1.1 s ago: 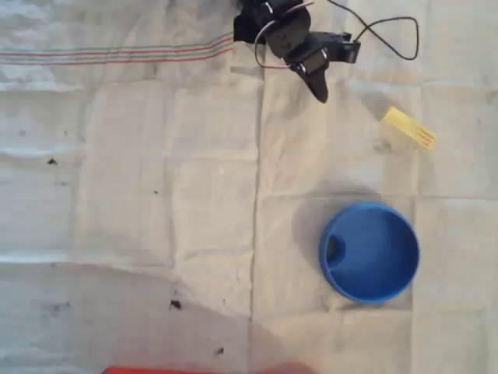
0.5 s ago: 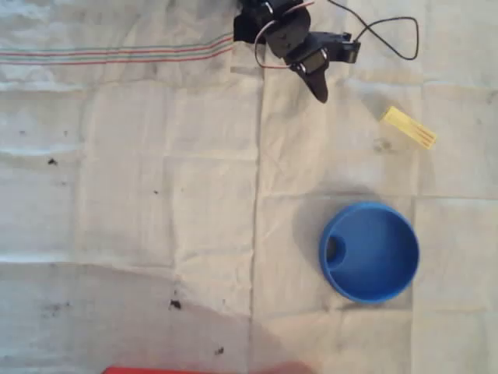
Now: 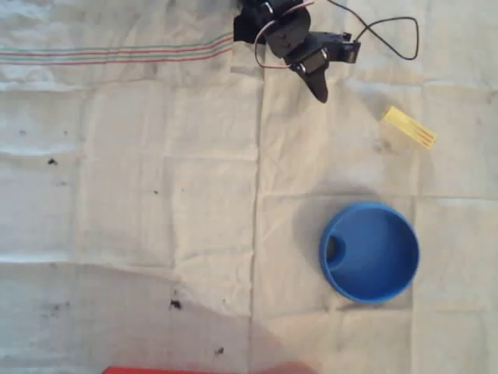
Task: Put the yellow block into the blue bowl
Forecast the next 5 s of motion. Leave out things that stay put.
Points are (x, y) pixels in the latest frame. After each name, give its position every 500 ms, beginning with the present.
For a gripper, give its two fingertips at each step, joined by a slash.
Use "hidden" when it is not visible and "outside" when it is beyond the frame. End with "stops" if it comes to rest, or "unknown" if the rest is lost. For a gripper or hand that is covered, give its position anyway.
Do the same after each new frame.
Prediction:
yellow block: (408, 129) (408, 129) (408, 129) (408, 129) (408, 129) (408, 129) (408, 129) (408, 129) (408, 127) (404, 136) (415, 165)
gripper: (321, 104)/(321, 104) (325, 103)/(325, 103) (347, 124)/(347, 124) (403, 139)/(403, 139) (413, 122)/(418, 120) (403, 128)/(428, 114) (395, 132)/(418, 118) (392, 129)/(415, 114) (397, 123)/(419, 108) (386, 126)/(392, 122) (399, 143)/(405, 140)

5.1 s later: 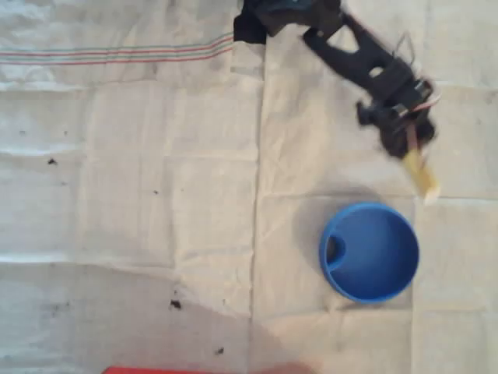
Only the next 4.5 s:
yellow block: (418, 172) (394, 213) (380, 240) stops
gripper: (404, 153)/(411, 150) (385, 212)/(392, 211) (374, 230)/(381, 230) (375, 231)/(398, 230) (372, 201)/(372, 201) (390, 118)/(390, 118) (374, 81)/(374, 81) (352, 80)/(352, 80) (343, 102)/(343, 102) (338, 103)/(338, 103)

